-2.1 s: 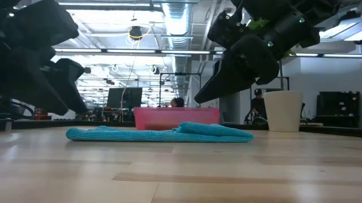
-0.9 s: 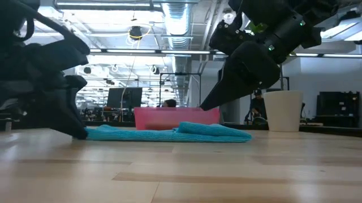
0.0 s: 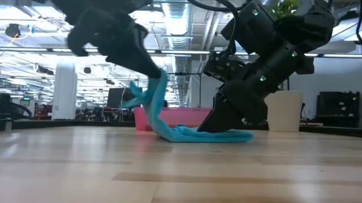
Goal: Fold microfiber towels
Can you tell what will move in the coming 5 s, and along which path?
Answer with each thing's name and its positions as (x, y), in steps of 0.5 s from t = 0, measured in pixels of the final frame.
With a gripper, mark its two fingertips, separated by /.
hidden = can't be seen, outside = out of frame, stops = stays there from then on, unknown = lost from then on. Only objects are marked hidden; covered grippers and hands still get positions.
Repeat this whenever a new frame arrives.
turquoise microfiber towel: (178, 118) (192, 120) (197, 124) (198, 124) (200, 125) (201, 126) (203, 126) stops
robot's left gripper: (161, 78)/(161, 78) (180, 81)/(180, 81) (194, 94)/(194, 94) (200, 93)/(200, 93) (201, 102)/(201, 103) (215, 96)/(217, 100) (181, 68)/(180, 70) (175, 91)/(174, 95) (170, 99)/(169, 104) (173, 103)/(172, 107) (173, 102)/(172, 107)
robot's right gripper: (198, 139)/(198, 136) (196, 135)/(197, 132) (216, 106)/(216, 105) (226, 134)/(226, 129) (222, 129)/(222, 125) (223, 88)/(223, 89) (208, 93)/(210, 94) (217, 120)/(218, 117) (217, 98)/(218, 97) (210, 107)/(211, 107) (211, 127)/(213, 123)

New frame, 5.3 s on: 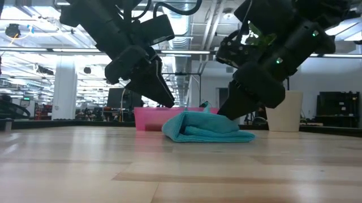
turquoise microfiber towel: (204, 127) (210, 128) (215, 128) (217, 129) (218, 129) (218, 129) stops
robot's left gripper: (173, 102)/(172, 107) (175, 101)/(175, 105) (179, 99)/(179, 103) (200, 114)/(201, 119) (196, 123)/(196, 129) (204, 97)/(205, 100) (197, 119)/(198, 124) (194, 128)/(194, 133) (193, 129)/(193, 134) (195, 91)/(197, 90) (171, 79)/(177, 70)
robot's right gripper: (213, 125)/(213, 124) (230, 120)/(230, 119) (238, 114)/(242, 111) (229, 107)/(234, 106) (235, 134)/(240, 131) (229, 89)/(233, 90) (219, 130)/(223, 129) (217, 95)/(219, 95) (214, 135)/(217, 133) (224, 72)/(228, 74) (247, 99)/(252, 102)

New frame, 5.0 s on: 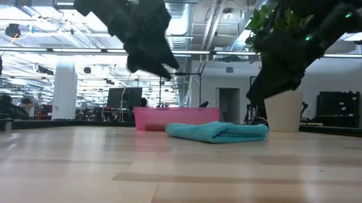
turquoise microfiber towel: (217, 132) (217, 132) (217, 132) (217, 132) (216, 132) (215, 130) (214, 130) (208, 131) (202, 131) (200, 119) (200, 99)
robot's left gripper: (171, 79)/(177, 70) (168, 107)/(181, 96) (179, 105)/(190, 94) (177, 122)/(187, 118) (183, 135)/(193, 132) (184, 143)/(186, 142) (183, 141)/(184, 140) (180, 126)/(186, 122) (174, 138)/(184, 133) (179, 136)/(180, 135) (183, 95)/(183, 95)
robot's right gripper: (247, 99)/(252, 102) (248, 114)/(255, 119) (259, 128)/(269, 131) (255, 136)/(266, 139) (254, 134)/(265, 137) (249, 132)/(260, 134) (249, 111)/(263, 119) (244, 128)/(261, 138) (220, 132)/(237, 144) (222, 131)/(223, 131) (215, 90)/(217, 91)

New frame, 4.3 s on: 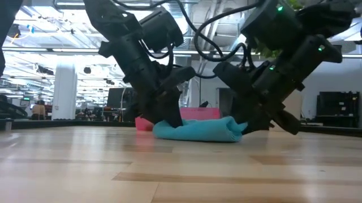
turquoise microfiber towel: (200, 130) (201, 104) (197, 100) (190, 102) (184, 104) (183, 111) (183, 115) (184, 116) stops
robot's left gripper: (177, 136)/(181, 134) (184, 117)/(184, 117) (174, 88)/(175, 88) (167, 92)/(167, 92) (168, 104)/(169, 104) (164, 109)/(169, 108) (161, 109)/(169, 107) (159, 81)/(166, 77) (161, 64)/(167, 58) (161, 29)/(161, 14) outside
robot's right gripper: (224, 137)/(230, 140) (218, 99)/(219, 100) (203, 81)/(204, 82) (197, 98)/(198, 98) (199, 103)/(201, 103) (200, 105)/(205, 106) (205, 100)/(214, 101) (202, 110)/(210, 110) (204, 79)/(211, 81) (275, 30)/(279, 40) outside

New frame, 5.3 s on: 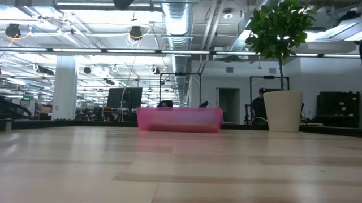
gray towel with teal trim: hidden hidden hidden hidden hidden (264, 80) (245, 77) (227, 71) (217, 67) (210, 65) (206, 62)
robot's left gripper: outside outside outside outside outside outside (171, 29)/(168, 15) (178, 48)/(181, 46) (178, 56)/(184, 55) stops
robot's right gripper: outside outside outside outside (317, 14)/(317, 15) (248, 1)/(248, 2) (230, 13)/(231, 15) (214, 11)/(215, 12) (206, 11)/(207, 12) (204, 12)/(205, 13) (198, 12)/(199, 13)

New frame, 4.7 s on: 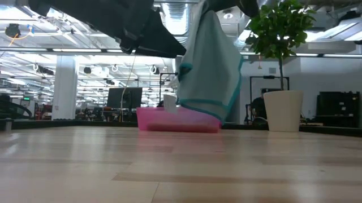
gray towel with teal trim: (209, 64) (203, 61) (199, 58) (197, 57) (193, 54) (189, 49) (191, 48) (200, 66) (209, 83) (196, 104) (142, 96)
robot's left gripper: (177, 56)/(185, 53) (176, 59)/(185, 58) (175, 61)/(185, 60) (179, 59)/(189, 58) (177, 58)/(188, 58) (174, 59)/(185, 59) (182, 64)/(185, 63) (158, 40)/(158, 40) (135, 66)/(135, 66) (117, 95)/(117, 95) (124, 14)/(124, 14)
robot's right gripper: (202, 13)/(203, 15) (196, 9)/(197, 10) (195, 13)/(197, 14) (192, 9)/(194, 10) (190, 8)/(192, 10) (186, 1)/(187, 3) outside (217, 36)/(218, 37) (219, 38)/(220, 39) (231, 87)/(233, 87) (219, 70)/(226, 72)

